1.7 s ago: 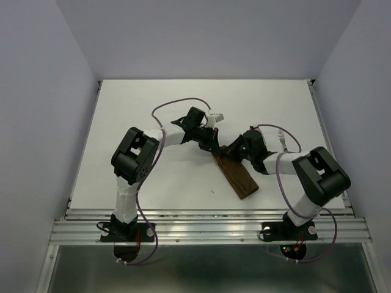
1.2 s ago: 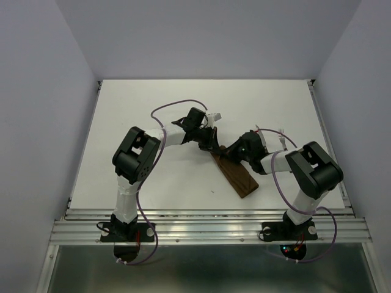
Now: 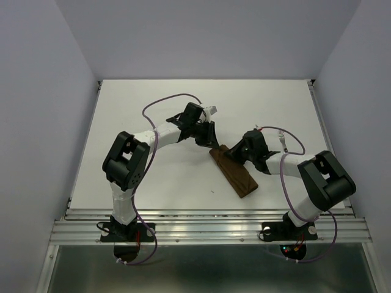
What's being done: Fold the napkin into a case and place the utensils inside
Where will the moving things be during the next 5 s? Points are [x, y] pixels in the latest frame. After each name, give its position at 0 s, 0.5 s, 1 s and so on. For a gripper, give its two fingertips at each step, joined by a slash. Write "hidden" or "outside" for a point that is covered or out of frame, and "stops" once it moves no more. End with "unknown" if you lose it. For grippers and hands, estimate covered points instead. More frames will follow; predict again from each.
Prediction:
brown folded napkin: [234, 171] [234, 171] [234, 171] [234, 171] [234, 171] [234, 172] [234, 172] [233, 171] [231, 169] [230, 167] [228, 165]
robot's right gripper: [225, 152]/[225, 152] [222, 151]/[222, 151] [221, 152]/[221, 152] [221, 152]/[221, 152] [221, 153]/[221, 153] [218, 151]/[218, 151] [218, 152]/[218, 152] [218, 153]/[218, 153] [214, 151]/[214, 151] [214, 149]/[214, 149] [212, 147]/[212, 147]

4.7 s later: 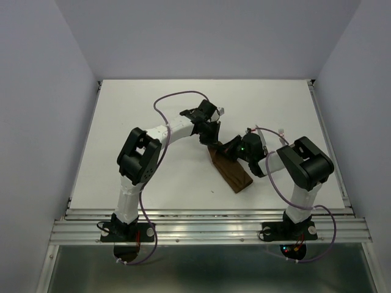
robot's left gripper: [219, 148]/[219, 148] [214, 146]/[214, 146] [212, 146]/[215, 146] [212, 143]/[212, 143] [209, 149]/[210, 149] [207, 148]/[212, 149] [209, 150]/[211, 150] [211, 151]/[211, 151] [208, 151]/[212, 152] stops

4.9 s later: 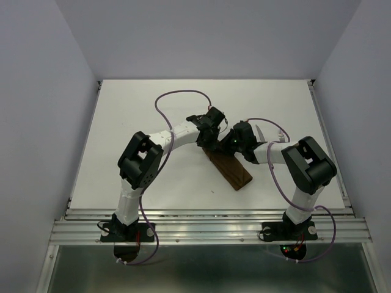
brown folded napkin: [228, 165] [228, 165] [227, 165] [228, 165] [228, 164] [228, 163] [233, 165] [236, 167] stops
robot's left gripper: [207, 148]/[212, 149] [210, 149]/[213, 150] [208, 149]/[210, 150] [210, 151]/[210, 151] [210, 151]/[210, 151] [209, 150]/[209, 150] [214, 151]/[214, 151] [217, 154]/[217, 154] [219, 152]/[219, 152] stops
robot's right gripper: [213, 147]/[213, 147] [212, 147]/[212, 147] [212, 147]/[212, 147] [212, 147]/[212, 147] [208, 147]/[208, 147] [208, 146]/[208, 146] [212, 148]/[212, 148] [215, 151]/[215, 151] [218, 146]/[218, 146] [219, 150]/[219, 150] [222, 150]/[222, 150]

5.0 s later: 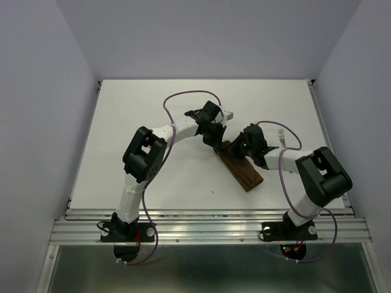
robot's left gripper: [221, 150]/[221, 150] [221, 150]/[221, 150] [220, 149]/[220, 149] [221, 147]/[221, 147] [222, 147]/[222, 147] [224, 148]/[224, 148] [224, 149]/[224, 149] [225, 150]/[225, 150] [224, 145]/[228, 146] [221, 138]/[221, 138] [216, 137]/[220, 138]
robot's right gripper: [222, 150]/[222, 150] [218, 151]/[218, 151] [219, 149]/[219, 149] [219, 148]/[219, 148] [219, 148]/[219, 148] [225, 143]/[225, 143] [234, 153]/[234, 153] [230, 159]/[230, 159] [231, 155]/[231, 155] [231, 147]/[231, 147] [233, 146]/[233, 146]

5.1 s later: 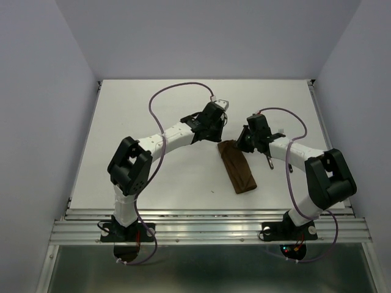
robot's left gripper: [217, 137]/[220, 138] [223, 144]/[228, 145] [223, 146]/[228, 148] [225, 144]/[227, 145] [227, 146]/[227, 146] [227, 146]/[227, 146] [227, 146]/[227, 146] [227, 147]/[227, 147] stops
robot's right gripper: [234, 146]/[234, 146] [235, 145]/[235, 145] [236, 148]/[236, 148] [235, 148]/[236, 148] [231, 150]/[233, 151] [228, 151]/[230, 151] [228, 153]/[231, 154] [230, 153]/[230, 153] [227, 153]/[227, 153] [224, 153]/[224, 153] [222, 154]/[222, 154]

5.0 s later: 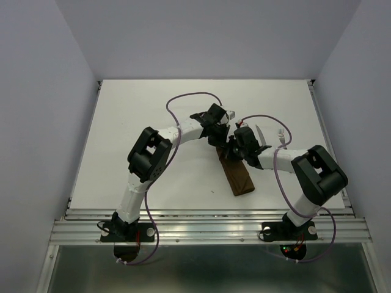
robot's right gripper: [222, 154]/[222, 154] [222, 154]/[222, 154] [222, 150]/[229, 151] [236, 163]/[236, 163] [233, 174]/[233, 174] stops

